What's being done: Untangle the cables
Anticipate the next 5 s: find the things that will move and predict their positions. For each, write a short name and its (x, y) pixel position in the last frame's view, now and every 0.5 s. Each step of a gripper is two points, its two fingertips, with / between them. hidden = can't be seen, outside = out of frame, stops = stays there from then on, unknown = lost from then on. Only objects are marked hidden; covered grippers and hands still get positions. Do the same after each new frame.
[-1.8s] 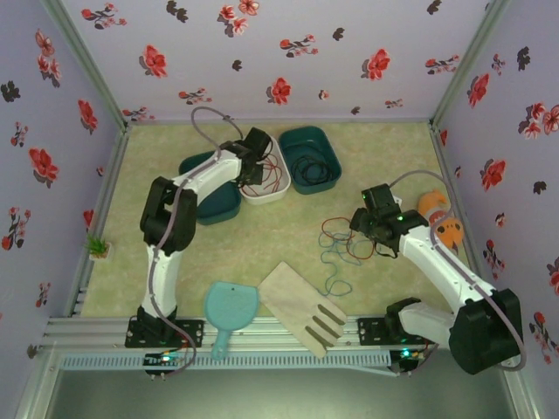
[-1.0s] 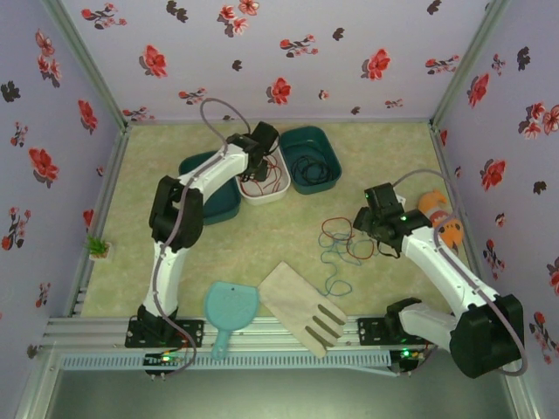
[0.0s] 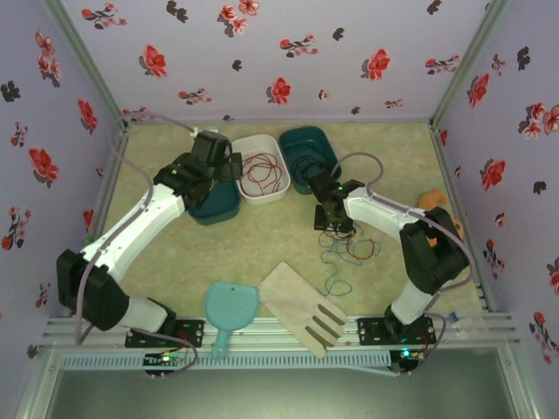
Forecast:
red cable: (348, 237) (348, 237) (346, 236) (346, 227) (336, 211) (333, 196) (335, 189) (331, 191) (334, 190) (355, 186) (388, 180)
blue cable: (344, 247) (344, 246) (344, 243) (347, 234) (342, 226) (336, 216) (335, 211) (332, 215) (331, 216) (330, 218) (325, 226)
blue cable: (340, 265) (340, 265) (340, 265) (341, 259) (339, 254) (338, 250) (339, 243) (338, 244) (338, 243) (344, 245) (355, 254)
robot's left gripper: (197, 162)/(232, 159) (182, 180)/(216, 175) (182, 183)/(215, 176) (182, 183)/(215, 176) (183, 183)/(215, 176) (183, 182)/(216, 176) (212, 177)/(243, 177) (289, 202)/(309, 213) (311, 201)/(319, 204) (303, 217)/(303, 217) (287, 236)/(288, 237)
robot's right gripper: (323, 225)/(338, 227) (322, 222)/(336, 225) (321, 218)/(332, 220) (325, 220)/(325, 220) (317, 209)/(317, 209) (324, 192)/(324, 192) (333, 185)/(333, 185) (328, 187)/(328, 187) (329, 187)/(329, 187) (367, 171)/(368, 171) (415, 161)/(415, 161)

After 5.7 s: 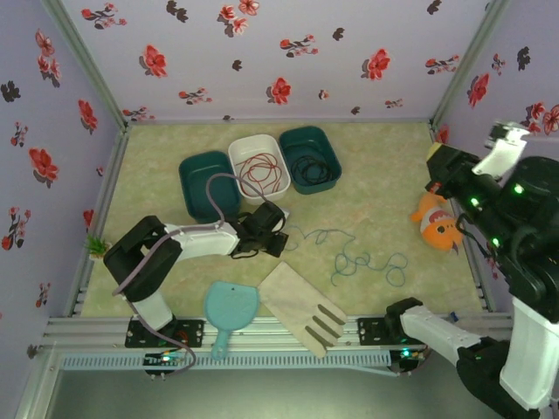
red cable: (434, 172) (354, 155) (293, 144) (264, 150) (257, 163) (257, 173) stops
blue cable: (318, 237) (305, 233) (293, 234) (286, 237) (285, 237) (285, 237) (285, 237) (284, 236) (284, 234) (284, 232) (281, 229)
robot's left gripper: (281, 243)/(282, 243) (280, 224)/(280, 224) (258, 236)/(258, 236) (250, 237)/(251, 237) (249, 237)/(250, 237) (249, 236)/(250, 236) (249, 235)/(250, 235) (249, 234)/(250, 234) (251, 226)/(252, 226) stops
robot's right gripper: (435, 145)/(435, 145) (349, 138)/(349, 138) (284, 138)/(284, 138) (256, 134)/(256, 134) (248, 165)/(248, 165) (247, 177)/(247, 177) (243, 177)/(255, 175) (284, 175)/(300, 174) (339, 234)/(356, 237) (325, 244)/(343, 245) (319, 250)/(336, 250)

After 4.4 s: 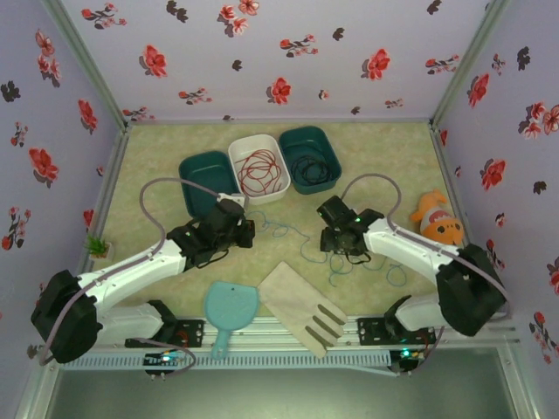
blue cable: (284, 232) (282, 230) (277, 224) (273, 217) (278, 215) (284, 213) (277, 218) (271, 214) (274, 208) (280, 202) (289, 190)
robot's left gripper: (251, 227)/(251, 227) (252, 223)/(252, 223) (241, 202)/(241, 202) (229, 191)/(229, 191) (235, 181)/(236, 182) (256, 183)/(256, 184) (262, 181)/(262, 182) (262, 180)/(263, 180) (263, 179)/(264, 180) (264, 180)/(264, 180) (246, 175)/(247, 175)
robot's right gripper: (328, 244)/(346, 246) (319, 250)/(337, 250) (319, 250)/(336, 250) (319, 249)/(336, 249) (316, 223)/(336, 222) (300, 207)/(316, 202) (288, 210)/(301, 204) (286, 205)/(298, 198) (283, 199)/(296, 193) (290, 190)/(302, 187) (310, 191)/(321, 191)

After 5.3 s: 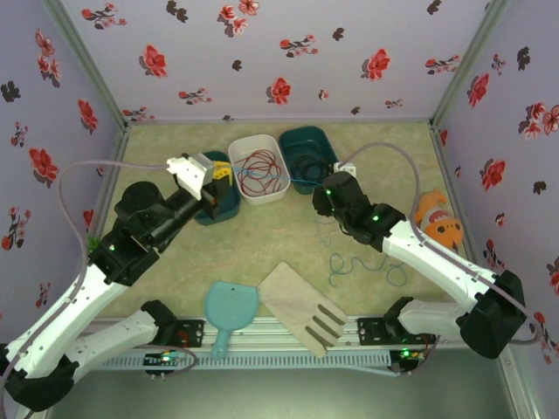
blue cable: (295, 189) (180, 163) (201, 155) (190, 147) (205, 140) (201, 135) (198, 117) (203, 142) (208, 163) (211, 180) (210, 190)
robot's left gripper: (229, 165)/(230, 165) (164, 127)/(165, 127) (162, 111)/(163, 111) (172, 103)/(173, 103) (168, 101)/(169, 101) (172, 108)/(173, 108) (169, 82)/(169, 82) (175, 94)/(176, 94) (185, 139)/(186, 139) (201, 178)/(202, 178) (205, 192)/(211, 191)
robot's right gripper: (320, 192)/(331, 193) (327, 197)/(342, 200) (320, 196)/(352, 200) (331, 192)/(364, 198) (330, 194)/(363, 199) (330, 194)/(363, 199) (333, 194)/(366, 200) (344, 199)/(377, 208) (371, 212)/(403, 226) (396, 239)/(420, 257) (391, 248)/(410, 265)

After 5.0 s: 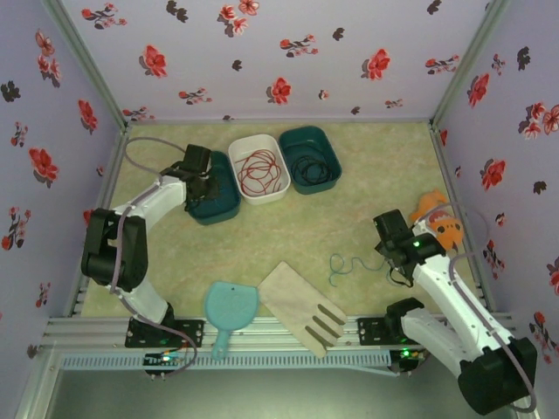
blue cable: (370, 266) (370, 266) (370, 266) (368, 262) (349, 241) (326, 217) (284, 182) (229, 171) (213, 175) (207, 183) (206, 188)
robot's left gripper: (205, 192)/(211, 191) (187, 182)/(218, 178) (177, 176)/(210, 170) (171, 180)/(204, 174) (169, 184)/(202, 177) (165, 185)/(198, 178) (153, 186)/(187, 177) (150, 188)/(183, 176) (150, 194)/(182, 181) (149, 194)/(181, 180) (141, 197)/(174, 182)
robot's right gripper: (391, 248)/(410, 264) (382, 245)/(400, 260) (378, 245)/(395, 258) (379, 246)/(382, 248) (373, 233)/(373, 233) (334, 186)/(334, 186) (278, 132)/(278, 132) (218, 121)/(218, 121) (200, 143)/(200, 143) (189, 170)/(198, 167) (203, 177)/(218, 173)

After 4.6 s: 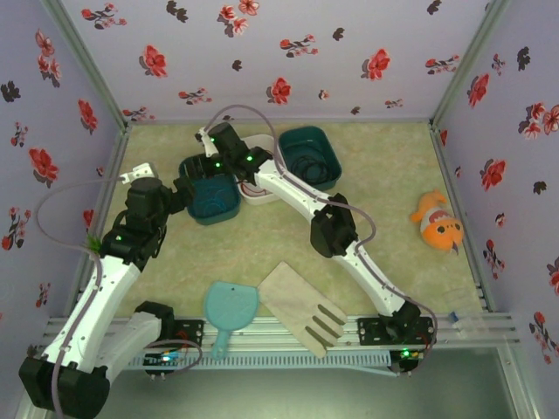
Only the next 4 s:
robot's left gripper: (148, 194)/(181, 180) (138, 198)/(171, 183) (115, 217)/(147, 197) (118, 230)/(147, 212) (131, 212)/(162, 202) (147, 206)/(177, 201) (151, 202)/(180, 198) (150, 195)/(180, 191) (150, 196)/(179, 191)
robot's right gripper: (188, 170)/(199, 167) (213, 177)/(230, 173) (315, 178)/(346, 179) (384, 186)/(417, 199) (397, 195)/(428, 208) (400, 192)/(432, 206) (400, 192)/(430, 204) (389, 194)/(420, 202) (379, 197)/(407, 204)

